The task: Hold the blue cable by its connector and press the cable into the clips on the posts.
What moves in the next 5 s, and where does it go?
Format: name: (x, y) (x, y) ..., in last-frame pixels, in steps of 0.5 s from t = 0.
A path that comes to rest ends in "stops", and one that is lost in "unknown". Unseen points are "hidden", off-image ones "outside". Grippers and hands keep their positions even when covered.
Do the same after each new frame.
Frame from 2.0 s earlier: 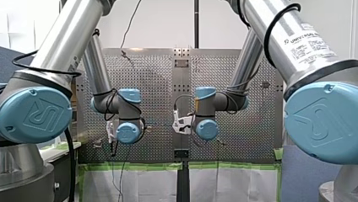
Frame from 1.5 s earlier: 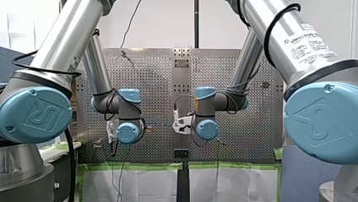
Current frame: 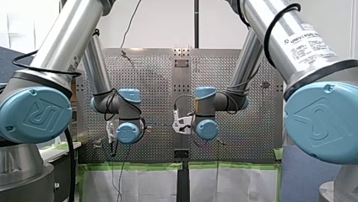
blue cable: (129, 153) (127, 157) (126, 160) (125, 161) (125, 161) (120, 157) (123, 149) (126, 138) (122, 129) (118, 125) (116, 121)
robot's left gripper: (141, 123) (141, 126) (140, 129) (140, 129) (140, 129) (132, 127) (134, 111) (137, 90) (131, 74) (126, 70) (121, 61)
robot's right gripper: (191, 120) (190, 121) (191, 141) (191, 141) (191, 141) (187, 132) (180, 108) (179, 78) (177, 58) (170, 64) (168, 55)

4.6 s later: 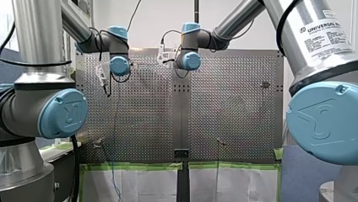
blue cable: (117, 124) (115, 120) (112, 117) (107, 116) (104, 117) (103, 117) (102, 118) (102, 119) (105, 119) (109, 118) (109, 118)
robot's left gripper: (125, 69) (121, 59) (116, 54) (111, 53) (111, 55) (113, 57) (110, 58) (112, 60) (113, 60) stops
robot's right gripper: (169, 62) (167, 54) (164, 55) (161, 51) (161, 52) (165, 53) (170, 54) (173, 56) stops

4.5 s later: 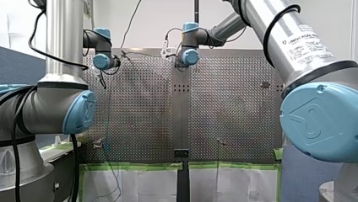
robot's left gripper: (117, 62) (115, 61) (115, 64) (115, 52) (118, 57) (120, 51) (120, 52) (121, 52) (121, 52) (128, 47) (131, 52)

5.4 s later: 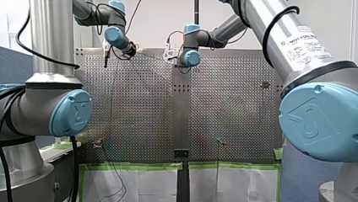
robot's left gripper: (133, 51) (132, 54) (133, 53) (132, 53) (132, 53) (133, 54) (134, 53) (134, 52) (134, 53) (137, 61) (145, 79)
robot's right gripper: (175, 60) (175, 60) (175, 60) (175, 60) (175, 61) (177, 61) (177, 62) (177, 62) (172, 65) (179, 72) (184, 81)

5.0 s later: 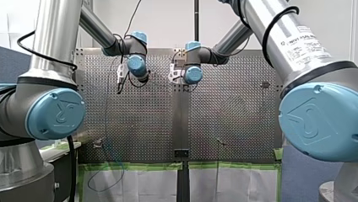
blue cable: (111, 114) (112, 110) (114, 103) (121, 103) (128, 104) (133, 104) (138, 103) (142, 103) (144, 102) (147, 103) (149, 103)
robot's left gripper: (145, 79) (147, 94) (151, 107) (157, 118) (161, 129) (170, 139) (181, 148) (191, 151) (199, 150) (204, 154) (209, 150)
robot's right gripper: (184, 81) (190, 89) (196, 103) (205, 129) (221, 155) (235, 167) (243, 153) (248, 149) (249, 148) (257, 146) (258, 145)

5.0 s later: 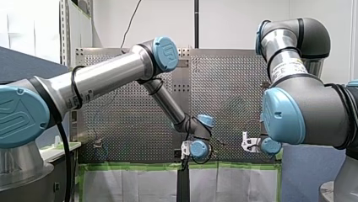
robot's left gripper: (209, 150) (208, 149) (209, 150) (209, 143) (206, 142) (204, 141) (203, 139) (200, 139) (199, 136) (198, 134) (199, 138)
robot's right gripper: (258, 145) (257, 145) (257, 141) (260, 138) (262, 137) (262, 137) (263, 135) (262, 140) (260, 137) (261, 136) (258, 136)

